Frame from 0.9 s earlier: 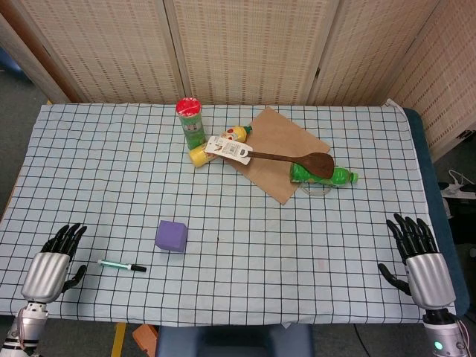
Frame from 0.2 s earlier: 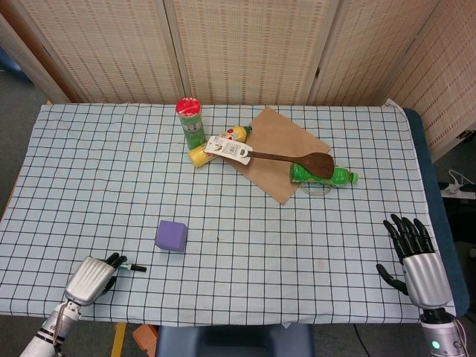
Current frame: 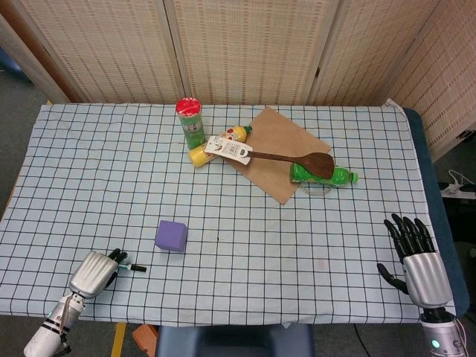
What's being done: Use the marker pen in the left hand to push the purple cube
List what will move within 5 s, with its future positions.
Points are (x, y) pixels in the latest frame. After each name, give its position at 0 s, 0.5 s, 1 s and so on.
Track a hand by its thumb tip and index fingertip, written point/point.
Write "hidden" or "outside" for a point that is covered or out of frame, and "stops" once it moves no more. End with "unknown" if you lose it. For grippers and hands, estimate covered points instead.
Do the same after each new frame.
green and white marker pen with black cap: (122, 266) (122, 266) (123, 263) (116, 245) (126, 236) (145, 236) (170, 236) (187, 228) (193, 215) (211, 212) (224, 207)
purple cube: (171, 237) (171, 237) (171, 237) (171, 237) (171, 237) (182, 237) (203, 235) (219, 225) (226, 215) (242, 211) (255, 206)
left robot hand: (117, 272)/(126, 255) (116, 269)/(121, 255) (115, 267)/(119, 253) (108, 249)/(111, 237) (119, 239)/(123, 227) (138, 238)/(144, 226) (164, 238)/(170, 226) (181, 228)/(187, 217) (186, 216)/(192, 205) (205, 212)/(211, 201) (218, 207)/(224, 196)
right robot hand: (379, 265)/(386, 221) (379, 264)/(385, 220) (377, 265)/(383, 221) (376, 265)/(382, 221) (376, 263)/(381, 220) (375, 263)/(380, 220) (382, 267)/(390, 221) (388, 268)/(399, 222) (393, 264)/(405, 217) (397, 261)/(411, 214) (403, 258)/(420, 211)

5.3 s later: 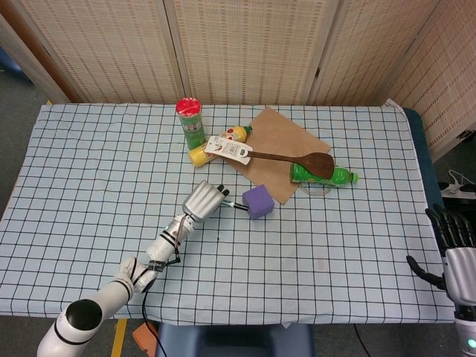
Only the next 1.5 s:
green and white marker pen with black cap: (227, 203) (234, 202) (190, 204) (130, 218)
left robot hand: (222, 203)/(228, 192) (229, 202)/(235, 190) (181, 205)/(187, 194) (123, 222)/(126, 209)
right robot hand: (408, 257)/(427, 210) (411, 257)/(430, 209) (400, 263)/(415, 216) (388, 266)/(399, 219)

